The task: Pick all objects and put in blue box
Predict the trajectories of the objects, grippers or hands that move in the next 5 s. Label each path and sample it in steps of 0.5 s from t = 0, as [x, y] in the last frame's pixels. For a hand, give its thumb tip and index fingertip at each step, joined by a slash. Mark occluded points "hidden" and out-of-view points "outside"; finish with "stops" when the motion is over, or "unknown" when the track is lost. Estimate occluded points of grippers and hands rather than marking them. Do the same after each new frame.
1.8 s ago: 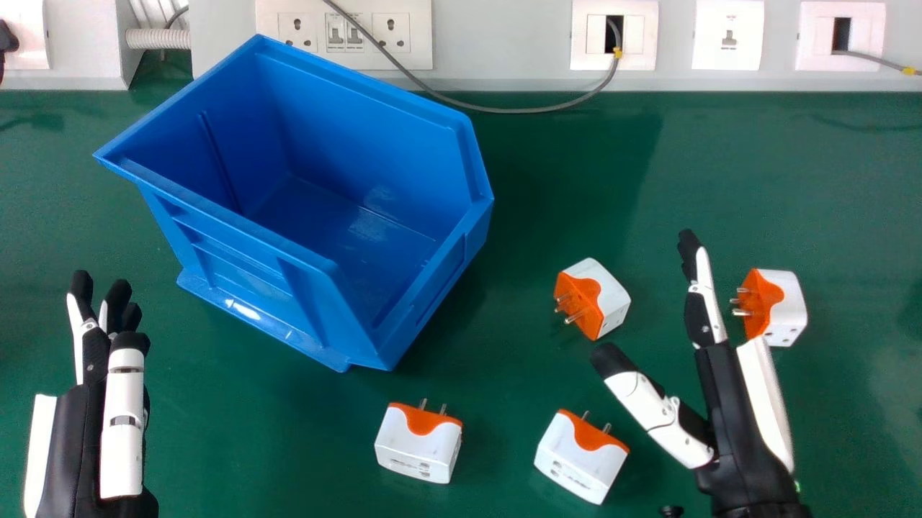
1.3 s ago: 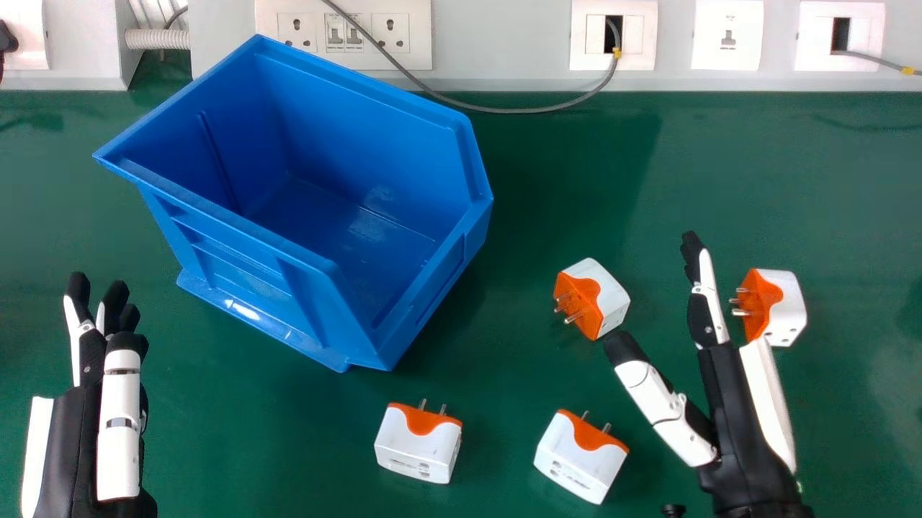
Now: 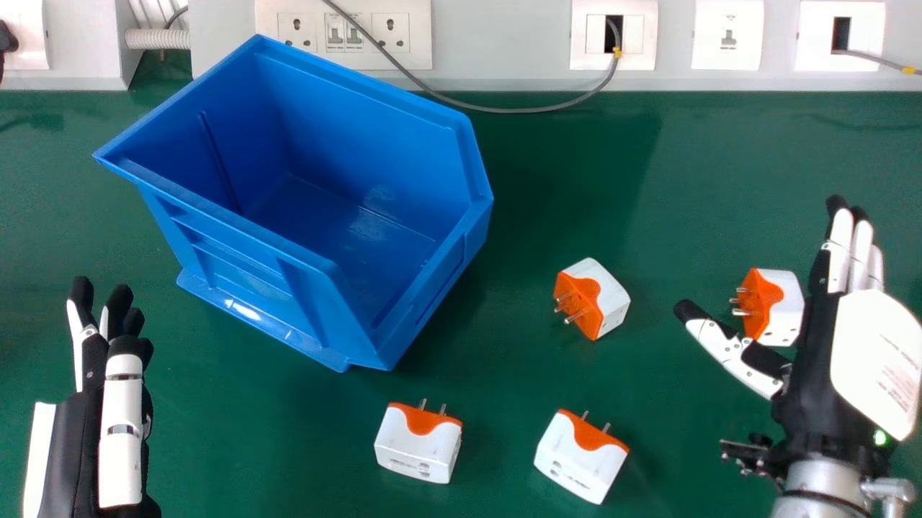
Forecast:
white and orange plug adapter: [771, 307] [771, 307] [771, 305] [771, 303] [772, 302] [779, 301] [786, 302] [789, 295] [798, 261] [744, 230] [637, 210]
left robot hand: [131, 344]/[82, 283] [123, 343]/[75, 282] [120, 345]/[73, 285] [119, 348]/[71, 288] [116, 351]/[69, 292] [110, 351]/[63, 294] [107, 349]/[59, 292] [113, 348]/[63, 290] [124, 348]/[65, 293] [129, 346]/[66, 291] [132, 342]/[69, 288]
right robot hand: [681, 308]/[836, 203] [711, 312]/[850, 224] [716, 314]/[839, 236] [714, 315]/[822, 246] [713, 311]/[811, 249] [721, 307]/[799, 250] [733, 311]/[782, 255] [736, 302]/[785, 250] [741, 267]/[791, 214] [681, 241]/[732, 173] [572, 229]/[615, 148]

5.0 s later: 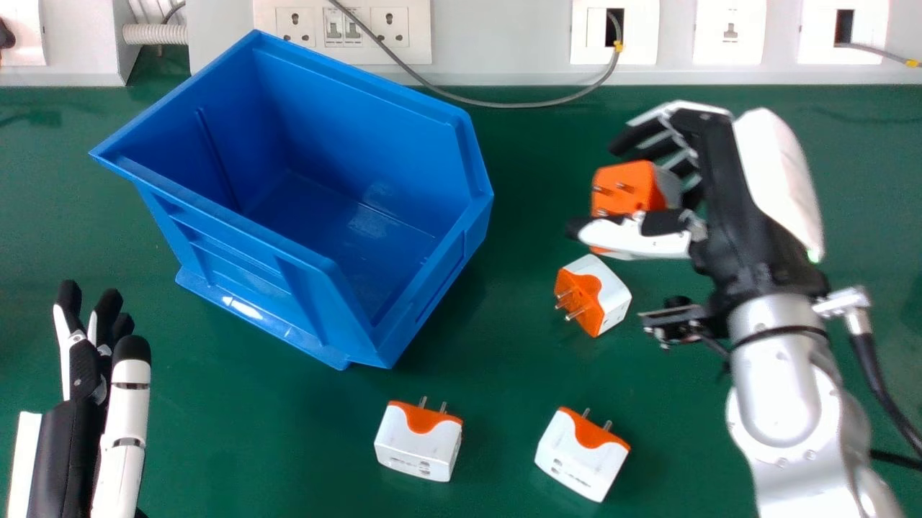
white and orange plug adapter: [637, 210] [491, 186] [402, 173] [378, 186] [354, 199] [332, 203] [317, 194] stops
left robot hand: [132, 342]/[69, 288] [138, 350]/[71, 296] [132, 355]/[63, 304] [135, 361]/[60, 312] [138, 368]/[56, 320] [142, 368]/[56, 320] [146, 359]/[63, 309] [145, 352]/[68, 300] [150, 347]/[77, 294] stops
right robot hand: [572, 229]/[615, 148] [435, 211]/[464, 129] [356, 203]/[373, 125] [343, 218]/[350, 141] [330, 233]/[328, 157] [324, 238]/[310, 141] [328, 233]/[307, 83] [364, 250]/[357, 76] [482, 299]/[505, 125] [558, 387]/[597, 217] [558, 491]/[597, 333]

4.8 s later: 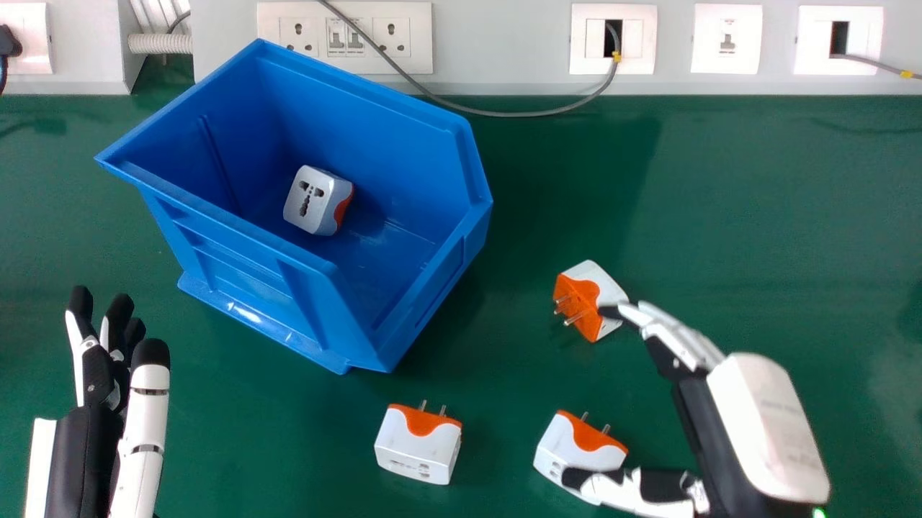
white and orange plug adapter: [581, 455] [581, 455] [581, 455] [578, 452] [575, 448] [579, 448] [585, 443] [586, 417] [519, 252] [457, 226] [395, 200]
left robot hand: [151, 347]/[81, 294] [145, 344]/[75, 291] [142, 341]/[72, 287] [141, 338]/[69, 284] [140, 335]/[67, 281] [144, 327]/[67, 274] [144, 318]/[63, 263] [150, 319]/[71, 263] [147, 319]/[72, 265] [148, 328]/[69, 276] [149, 337]/[66, 286]
right robot hand: [566, 476]/[602, 311] [546, 512]/[589, 366] [549, 505]/[584, 364] [549, 499]/[575, 375] [546, 494]/[562, 393] [545, 490]/[565, 404] [549, 481]/[575, 401] [546, 462]/[575, 374] [480, 301]/[501, 203] [431, 273]/[438, 183] [382, 246]/[375, 162]

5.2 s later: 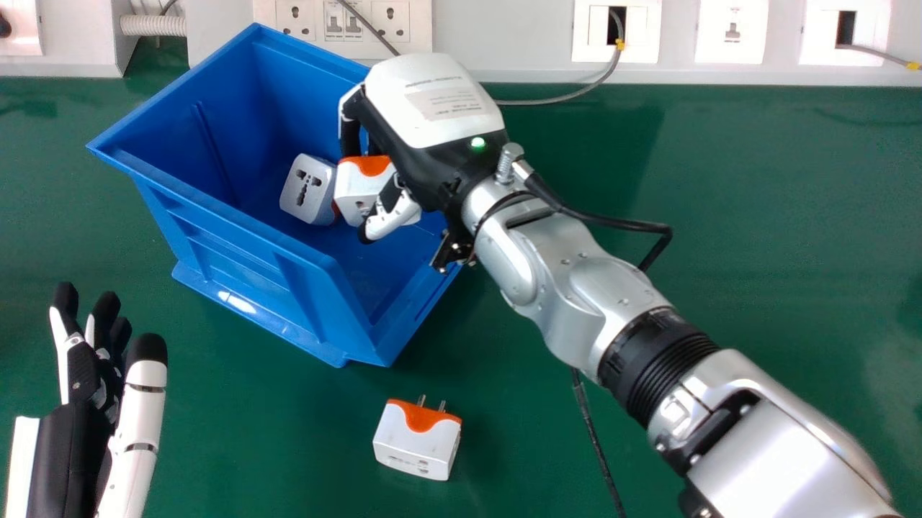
white and orange plug adapter: [370, 190] [359, 199] [356, 213] [359, 229] [362, 246] stops
left robot hand: [150, 341]/[65, 291] [151, 343]/[66, 292] [152, 337]/[69, 285] [153, 327]/[73, 273] [154, 316]/[77, 261] [156, 317]/[81, 263] [154, 317]/[77, 262] [152, 315]/[72, 260] [151, 320]/[70, 265] [148, 325]/[66, 270] [145, 323]/[61, 270]
right robot hand: [363, 235]/[350, 154] [352, 246]/[334, 166] [381, 256]/[373, 162] [438, 266]/[449, 147] [494, 276]/[525, 132] [540, 302]/[580, 168] [564, 332]/[598, 216] [561, 344]/[590, 237] [553, 340]/[583, 234] [551, 335]/[575, 243] [551, 335]/[567, 265]

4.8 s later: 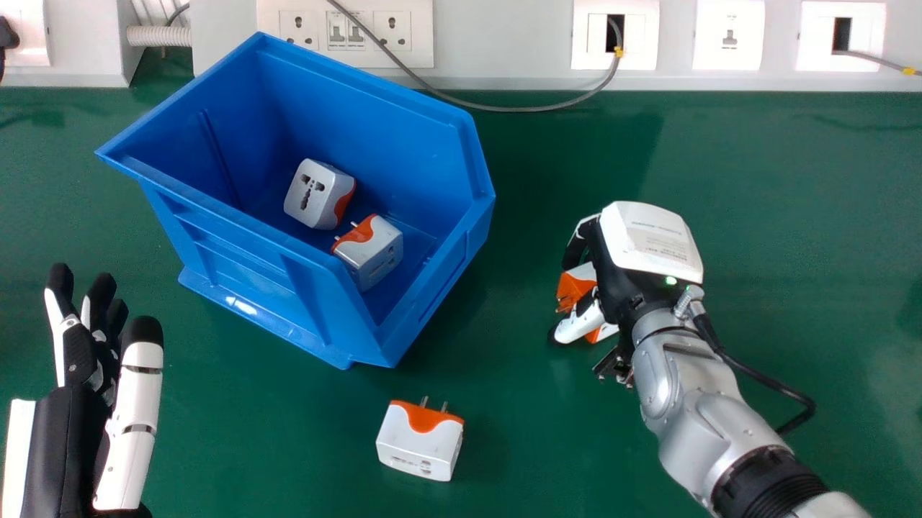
white and orange plug adapter: [592, 302] [592, 302] [591, 296] [577, 269] [518, 222] [408, 164] [350, 158] [339, 181] [330, 203] [318, 247] [317, 264]
left robot hand: [144, 324]/[60, 270] [145, 322]/[62, 270] [147, 319]/[59, 267] [151, 317]/[62, 265] [159, 319]/[69, 267] [165, 327]/[73, 273] [165, 331]/[71, 279] [166, 334]/[69, 283] [171, 334]/[74, 283] [174, 330]/[80, 280] [169, 323]/[76, 272]
right robot hand: [553, 335]/[568, 265] [549, 334]/[566, 266] [541, 321]/[565, 259] [521, 294]/[549, 222] [465, 257]/[484, 172] [369, 211]/[373, 127] [320, 207]/[311, 124] [313, 226]/[302, 149] [301, 224]/[297, 141] [283, 209]/[294, 104] [319, 208]/[331, 72]

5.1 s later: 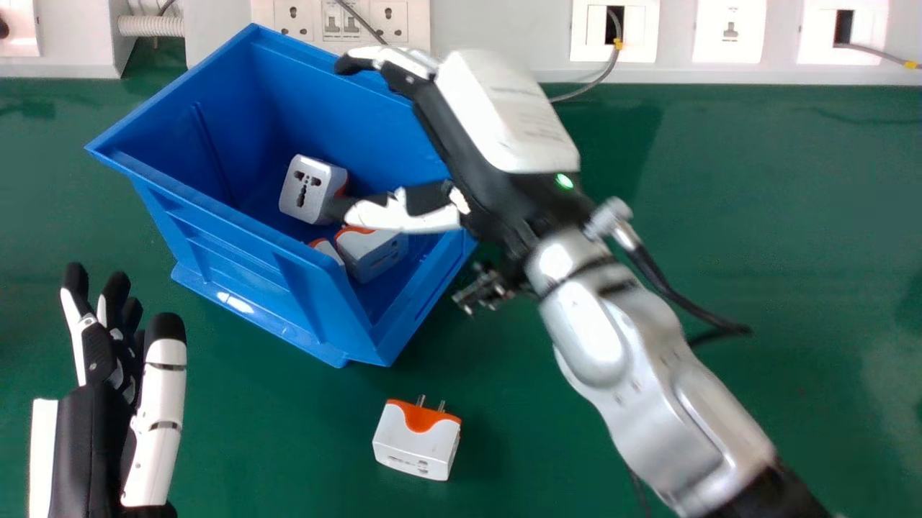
white and orange plug adapter: [418, 442] [418, 442] [418, 442] [418, 442] [418, 442] [418, 442] [417, 440] [420, 436] [432, 433] [468, 400] [540, 319]
left robot hand: [167, 321]/[75, 270] [166, 317]/[74, 268] [165, 317]/[72, 267] [163, 317]/[67, 266] [159, 318]/[63, 266] [153, 320]/[56, 268] [145, 320]/[49, 269] [137, 312]/[45, 263] [139, 301]/[47, 253] [143, 295]/[51, 246] [153, 296]/[59, 245]
right robot hand: [329, 209]/[340, 66] [426, 338]/[452, 182] [446, 472]/[472, 330] [423, 514]/[441, 378] [407, 513]/[422, 380] [399, 505]/[408, 375] [395, 492]/[391, 371] [397, 488]/[381, 382] [402, 485]/[398, 389] [429, 451]/[435, 362] [490, 368]/[503, 286]

